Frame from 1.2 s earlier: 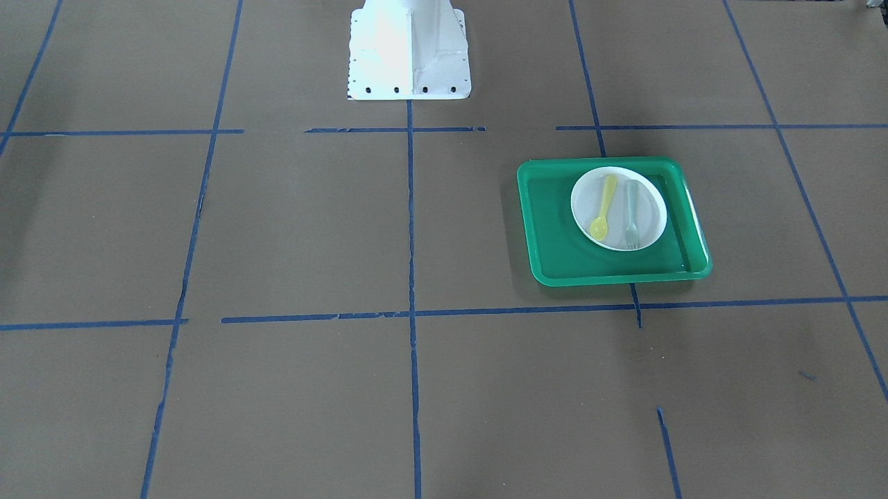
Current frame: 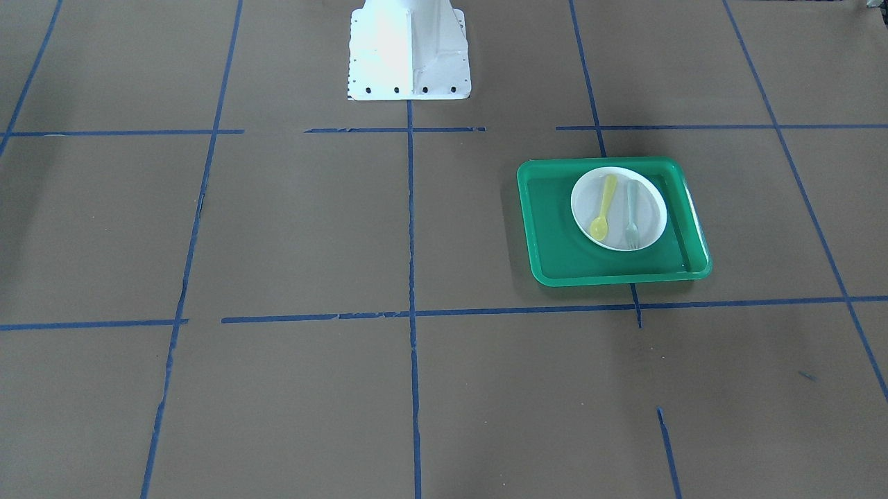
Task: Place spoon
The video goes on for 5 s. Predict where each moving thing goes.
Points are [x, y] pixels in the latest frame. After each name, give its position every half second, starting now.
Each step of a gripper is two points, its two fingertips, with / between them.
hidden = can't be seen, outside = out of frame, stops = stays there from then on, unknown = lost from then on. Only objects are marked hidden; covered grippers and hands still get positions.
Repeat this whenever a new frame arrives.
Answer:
robot's left gripper: outside [836, 232]/[781, 219] [701, 245]/[649, 230] [636, 231]/[591, 215] [622, 226]/[581, 212] [619, 224]/[581, 211] [622, 223]/[587, 211] [616, 221]/[589, 212] [611, 219]/[593, 213] [606, 215]/[599, 213] [598, 210]/[591, 209]

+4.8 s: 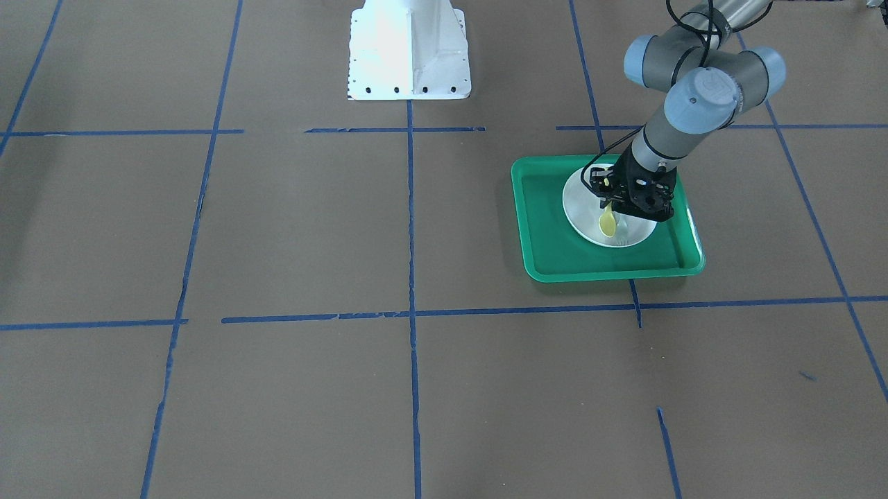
yellow plastic spoon: [608, 202] [573, 213] [554, 221] [551, 224] stops
robot's left gripper: [607, 212]/[600, 210] [572, 217]/[565, 217] [553, 227]/[546, 227] [551, 229]/[542, 229] [581, 240]/[550, 241] [700, 261]/[665, 259] [855, 261]/[815, 257] outside outside outside outside

